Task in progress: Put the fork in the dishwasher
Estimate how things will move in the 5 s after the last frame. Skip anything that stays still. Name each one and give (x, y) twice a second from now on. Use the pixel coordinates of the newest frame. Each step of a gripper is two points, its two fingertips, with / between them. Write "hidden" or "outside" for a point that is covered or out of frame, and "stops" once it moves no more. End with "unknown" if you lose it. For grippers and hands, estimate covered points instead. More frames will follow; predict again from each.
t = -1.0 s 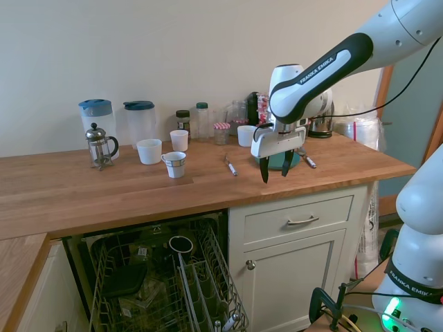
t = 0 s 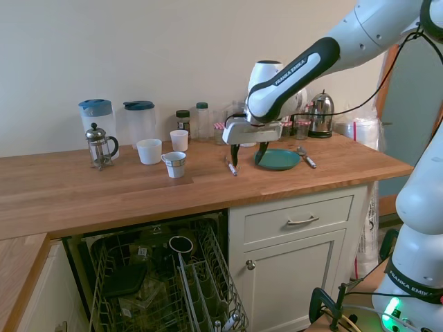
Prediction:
white-handled fork: (230, 165) (230, 165) (230, 165) (230, 165) (230, 166) (229, 166) (230, 166) (241, 152) (248, 165) (246, 205) (241, 246)
robot gripper: (235, 167)/(256, 165) (226, 169)/(247, 167) (221, 170)/(242, 168) (221, 171)/(240, 169) (223, 171)/(235, 170) (226, 171)/(233, 170) (230, 171)/(234, 169) (243, 155)/(247, 154) (251, 168)/(257, 165) (250, 207)/(255, 203) (244, 248)/(250, 243)

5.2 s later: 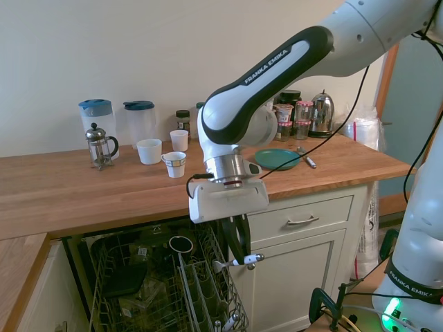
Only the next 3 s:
white-handled fork: (238, 262) (232, 268) (226, 275) (221, 281) (216, 287) (211, 294) (207, 299)
robot gripper: (242, 264)/(248, 259) (236, 270)/(241, 264) (230, 275)/(234, 270) (225, 280)/(229, 274) (222, 281)/(229, 276) (218, 283)/(228, 277) (216, 284)/(228, 278)

